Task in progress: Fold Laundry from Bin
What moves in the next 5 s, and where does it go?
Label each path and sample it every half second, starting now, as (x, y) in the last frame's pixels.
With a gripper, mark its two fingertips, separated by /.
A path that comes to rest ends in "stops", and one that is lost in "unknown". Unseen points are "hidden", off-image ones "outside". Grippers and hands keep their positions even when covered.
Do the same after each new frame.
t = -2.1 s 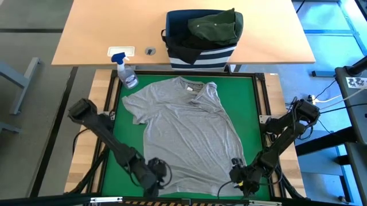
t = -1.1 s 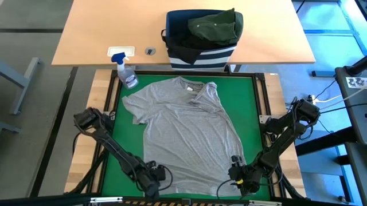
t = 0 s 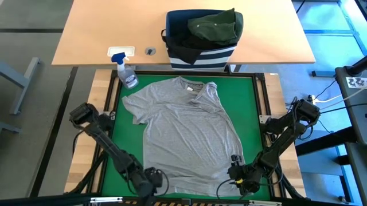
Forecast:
robot's left gripper: (157, 194)/(156, 200) (153, 183)/(153, 188) (151, 181)/(150, 183) (151, 197)/(151, 197) (147, 202)/(147, 203) (139, 200)/(138, 205) (150, 141)/(150, 145) (141, 105)/(143, 107) (134, 98)/(141, 100) (130, 105)/(136, 106) (131, 111)/(136, 112)
robot's right gripper: (229, 183)/(227, 173) (228, 181)/(227, 172) (227, 180)/(226, 171) (229, 183)/(227, 174) (232, 185)/(230, 176) (229, 178)/(227, 169) (213, 139)/(214, 131) (214, 110)/(217, 103) (219, 100)/(222, 93) (219, 97)/(222, 90) (217, 96)/(220, 89)

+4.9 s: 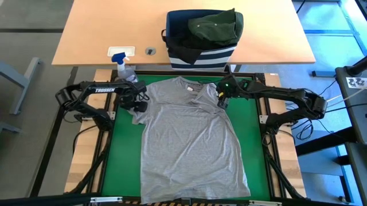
robot's left gripper: (130, 111)/(136, 113) (134, 106)/(135, 106) (150, 94)/(151, 94) (162, 97)/(164, 98) (157, 87)/(161, 92) (161, 96)/(165, 99) (172, 93)/(175, 96) (160, 88)/(164, 91) (148, 93)/(152, 96) (157, 86)/(161, 90) (158, 91)/(160, 95)
robot's right gripper: (217, 96)/(220, 89) (216, 95)/(219, 88) (216, 96)/(219, 90) (216, 96)/(219, 90) (216, 96)/(219, 90) (216, 96)/(220, 90) (216, 96)/(220, 90) (214, 98)/(218, 92) (213, 104)/(216, 98) stops

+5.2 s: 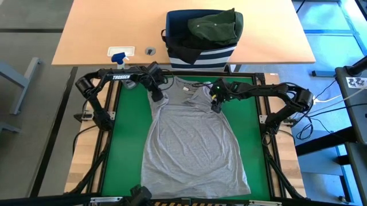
robot's left gripper: (160, 91)/(161, 94) (166, 86)/(166, 86) (172, 81)/(172, 81) (177, 81)/(177, 81) (169, 81)/(172, 85) (163, 96)/(165, 100) (176, 104)/(177, 108) (183, 95)/(184, 99) (186, 101)/(187, 104) (187, 95)/(187, 95) (188, 99)/(188, 100)
robot's right gripper: (211, 103)/(214, 97) (211, 103)/(214, 97) (211, 103)/(214, 97) (211, 103)/(214, 97) (211, 103)/(214, 97) (211, 103)/(214, 97) (211, 103)/(214, 97) (207, 104)/(209, 98) (207, 104)/(210, 98) (207, 111)/(209, 105) (207, 111)/(207, 109)

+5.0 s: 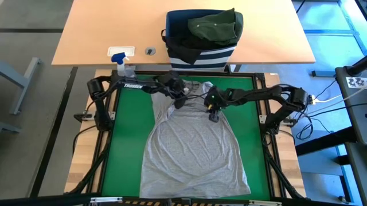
robot's left gripper: (188, 99)/(188, 100) (185, 97)/(186, 99) (175, 95)/(176, 98) (168, 98)/(168, 101) (172, 117)/(172, 120) (168, 149)/(169, 151) (162, 179)/(162, 183) (146, 195)/(145, 199) (144, 192)/(143, 193) (144, 192)/(144, 193) (144, 194)/(141, 200)
robot's right gripper: (207, 111)/(207, 109) (207, 110)/(207, 109) (207, 111)/(209, 106) (208, 107)/(210, 100) (208, 112)/(209, 103) (215, 143)/(210, 134) (225, 175)/(221, 165) (231, 192)/(228, 183) (230, 192)/(228, 182) (234, 199)/(230, 189) (235, 193)/(232, 183)

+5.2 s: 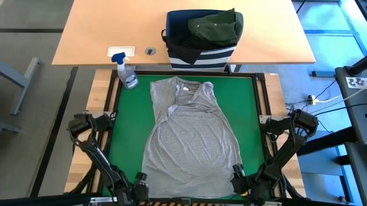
robot's left gripper: (146, 192)/(143, 199) (143, 191)/(143, 192) (143, 192)/(143, 192) (143, 192)/(143, 192) (143, 191)/(143, 191) (140, 189)/(140, 189) (141, 180)/(141, 180) (142, 184)/(140, 190) (144, 180)/(142, 187) (140, 183)/(140, 183) (136, 185)/(136, 186)
robot's right gripper: (234, 191)/(231, 182) (234, 191)/(231, 182) (235, 197)/(232, 187) (243, 201)/(239, 191) (238, 192)/(236, 187) (242, 186)/(242, 185) (237, 175)/(237, 175) stops

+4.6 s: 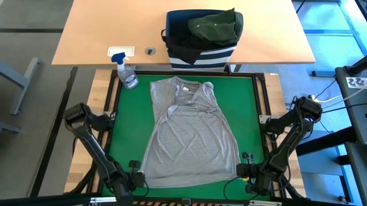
gray t-shirt: (189, 137) (189, 136) (189, 136) (189, 136) (189, 136) (188, 137) (188, 141) (188, 150) (188, 157) (187, 143) (190, 130)
robot's left gripper: (139, 184)/(139, 185) (137, 184)/(137, 184) (141, 180)/(141, 180) (142, 181)/(142, 181) (143, 182)/(143, 182) (143, 189)/(143, 189) (143, 190)/(143, 191) (142, 201)/(142, 201) outside (139, 163)/(139, 164) (142, 125)/(142, 125)
robot's right gripper: (238, 174)/(238, 174) (238, 176)/(238, 176) (238, 177)/(238, 177) (237, 182)/(237, 182) (234, 184)/(234, 184) (232, 184)/(232, 184) (231, 180)/(231, 180) (234, 192)/(234, 191) outside (233, 161)/(233, 161) (236, 120)/(236, 120)

